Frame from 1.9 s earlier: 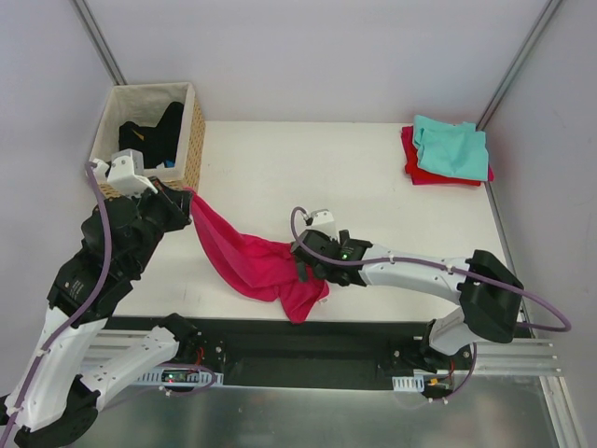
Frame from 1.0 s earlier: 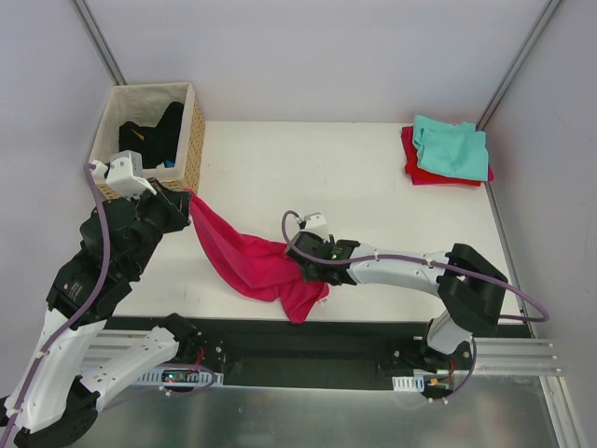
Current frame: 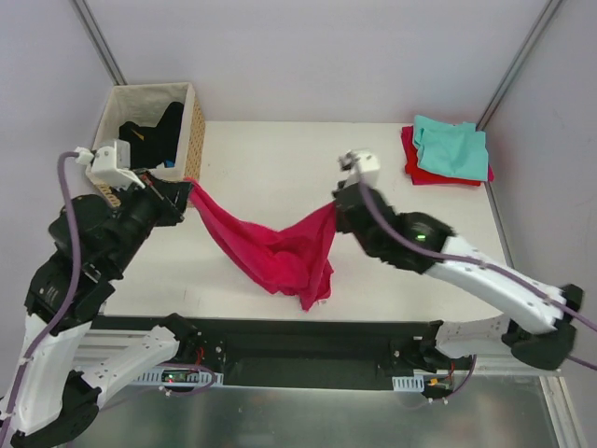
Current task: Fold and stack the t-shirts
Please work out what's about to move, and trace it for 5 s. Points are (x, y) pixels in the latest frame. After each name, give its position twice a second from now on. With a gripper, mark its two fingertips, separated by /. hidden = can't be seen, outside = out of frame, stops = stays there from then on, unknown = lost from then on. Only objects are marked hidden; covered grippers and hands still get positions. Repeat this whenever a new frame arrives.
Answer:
pink t-shirt: (275, 251) (264, 225) (312, 275) (325, 296) (313, 275) (328, 260) (351, 248) (373, 236) (336, 319) (321, 304) (312, 256)
robot's left gripper: (190, 181)/(191, 181) (92, 191)/(92, 192) (89, 208)/(89, 209) (163, 177)/(163, 177) (233, 181)/(234, 181) (228, 160)/(229, 160) (219, 131)/(219, 131) (106, 219)/(107, 219) (122, 232)/(122, 233) (233, 185)/(233, 185) (226, 170)/(227, 170)
robot's right gripper: (340, 204)/(340, 204) (470, 158)/(470, 158) (526, 181)/(526, 181) (499, 179)/(499, 179) (401, 170)/(401, 170) (386, 163)/(386, 163) (393, 126)/(393, 126) (565, 224)/(565, 224) (518, 225)/(518, 225) (389, 161)/(389, 161) (374, 152)/(374, 152)

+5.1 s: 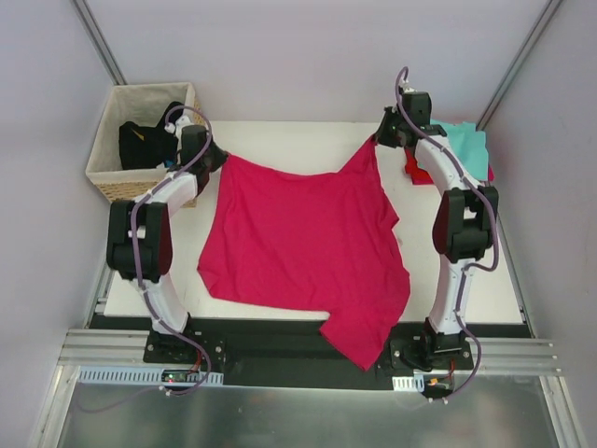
robot's left gripper: (224, 153)/(224, 153) (219, 159)/(238, 140) (230, 144)/(250, 130) (256, 203)/(276, 189) (268, 213)/(287, 199) (254, 224)/(276, 210) (248, 225)/(271, 211) (238, 227)/(261, 214) (223, 236)/(248, 224) (227, 205)/(253, 191) (243, 190)/(266, 176)
robot's right gripper: (374, 138)/(374, 138) (360, 132)/(384, 138) (357, 156)/(387, 158) (384, 228)/(414, 237) (384, 238)/(412, 249) (384, 258)/(412, 272) (384, 269)/(403, 278) (356, 285)/(382, 288) (377, 260)/(411, 265) (371, 207)/(402, 215) (355, 179)/(381, 186)

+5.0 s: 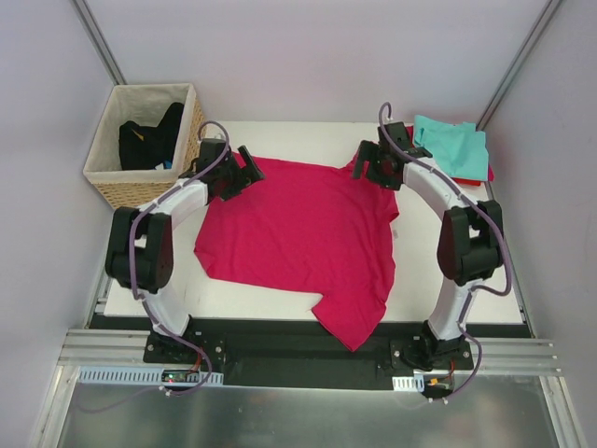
pink t-shirt: (305, 231) (305, 230) (304, 219) stops
robot's left gripper: (242, 190)/(265, 176) (243, 193)/(262, 177) (228, 174)/(245, 155) (228, 174)/(244, 154) (228, 177)/(244, 156) (228, 174)/(245, 154) (226, 171)/(243, 152) (226, 171)/(243, 152) (225, 173)/(242, 154) (225, 178)/(242, 160) (226, 177)/(243, 160)
robot's right gripper: (354, 178)/(381, 185) (348, 187)/(372, 196) (338, 156)/(357, 168) (346, 142)/(367, 154) (343, 141)/(363, 153) (374, 164)/(397, 176) (384, 166)/(407, 178) (387, 176)/(403, 185) (395, 183)/(396, 183) stops

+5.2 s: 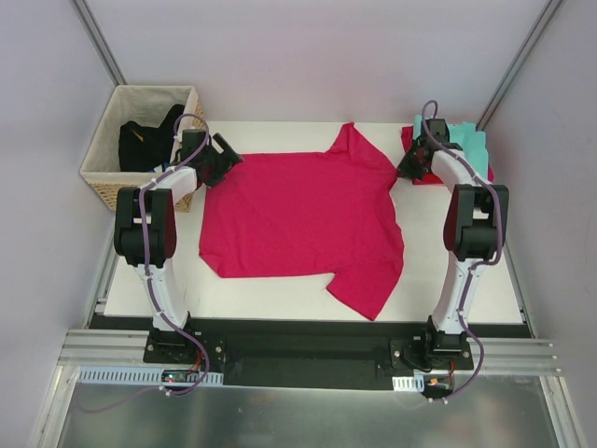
pink t-shirt: (306, 216) (317, 207) (315, 210) (314, 212) (314, 212) (314, 214) (312, 218) (310, 222) (310, 224) (309, 225) (311, 229)
robot's left gripper: (226, 177)/(243, 160) (224, 180)/(242, 164) (223, 180)/(242, 164) (244, 198)/(264, 183) (265, 225)/(287, 213) (255, 250)/(278, 239) (240, 269)/(263, 257) (237, 258)/(261, 245) (237, 256)/(260, 243) (237, 258)/(261, 246) (234, 265)/(258, 252)
robot's right gripper: (399, 175)/(399, 175) (393, 133)/(393, 133) (387, 159)/(415, 169) (376, 188)/(404, 199) (364, 235)/(390, 245) (369, 254)/(395, 265) (383, 276)/(411, 290) (379, 252)/(408, 263) (362, 245)/(390, 254) (359, 263)/(388, 270) (359, 304)/(390, 308)

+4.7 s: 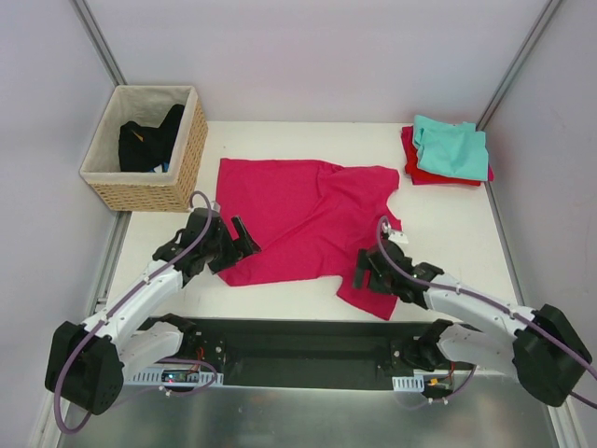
robot's left gripper: (236, 261)/(260, 249) (233, 266)/(257, 254) (233, 235)/(259, 222) (223, 267)/(250, 255) (206, 280)/(232, 269) (215, 277)/(222, 274) (218, 274)/(219, 274) stops
robot's right gripper: (355, 281)/(384, 285) (368, 304)/(400, 308) (376, 236)/(410, 245) (372, 267)/(405, 273) (370, 275)/(402, 280) (373, 274)/(405, 280) (373, 293)/(405, 297) (370, 323)/(403, 325) (372, 335)/(394, 335) (368, 325)/(388, 326) (373, 329)/(390, 330)

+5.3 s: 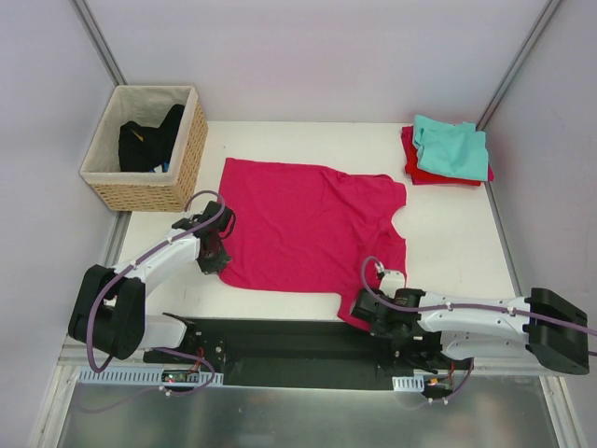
pink t-shirt: (314, 234) (313, 230) (308, 212) (318, 215) (329, 218) (331, 191) (345, 191) (358, 191) (356, 213) (353, 224) (347, 235)
robot's left gripper: (217, 270)/(218, 270) (217, 268)/(218, 268) (207, 197)/(207, 197) (173, 149)/(173, 149) (180, 112)/(180, 113) (220, 35)/(220, 34) outside (228, 146)/(228, 146) (257, 234)/(257, 234) (242, 239)/(243, 238) (226, 271)/(247, 262)
robot's right gripper: (378, 329)/(378, 329) (379, 315)/(379, 315) (408, 228)/(408, 228) (476, 161)/(476, 161) (489, 115)/(489, 115) (435, 19)/(435, 19) (429, 1)/(429, 1) (409, 162)/(409, 162) (400, 244)/(400, 244) (402, 272)/(402, 272) (396, 287)/(425, 290)

